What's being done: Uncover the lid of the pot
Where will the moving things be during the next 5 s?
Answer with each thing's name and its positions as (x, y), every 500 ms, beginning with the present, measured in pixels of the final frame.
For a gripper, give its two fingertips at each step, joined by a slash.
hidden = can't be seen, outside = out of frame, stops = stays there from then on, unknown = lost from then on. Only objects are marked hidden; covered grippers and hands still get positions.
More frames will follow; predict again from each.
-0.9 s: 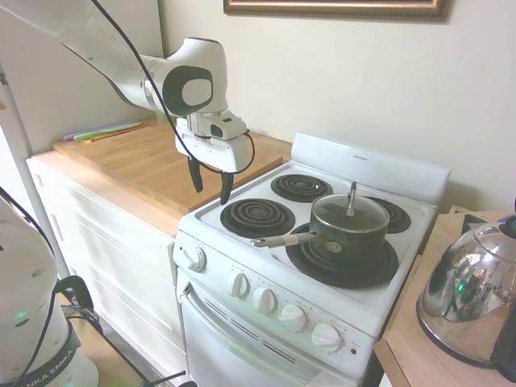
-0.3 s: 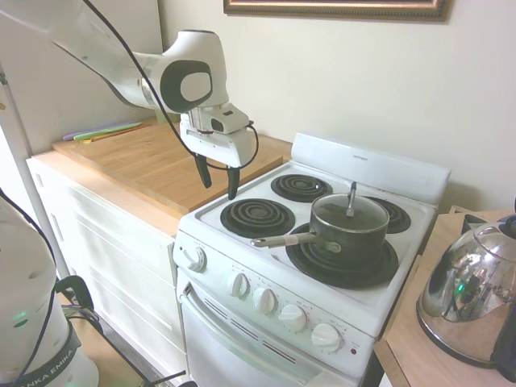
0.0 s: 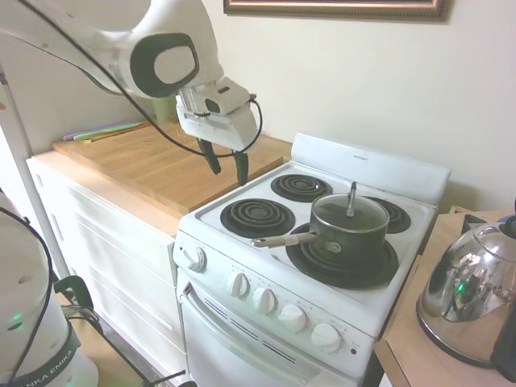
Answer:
glass pot lid with metal handle: (350, 211) (350, 211) (350, 211) (350, 211) (350, 211) (350, 211) (351, 211) (317, 172) (270, 141) (244, 148) (230, 159)
robot gripper: (218, 173)/(243, 185) (277, 168)/(315, 184) (318, 170)/(362, 180) (326, 188)/(366, 195) (335, 193)/(362, 198) (347, 195)/(357, 198) (350, 197)/(356, 199) (314, 154)/(320, 155) (265, 125)/(272, 127) (242, 135)/(248, 136) (227, 147)/(232, 148)

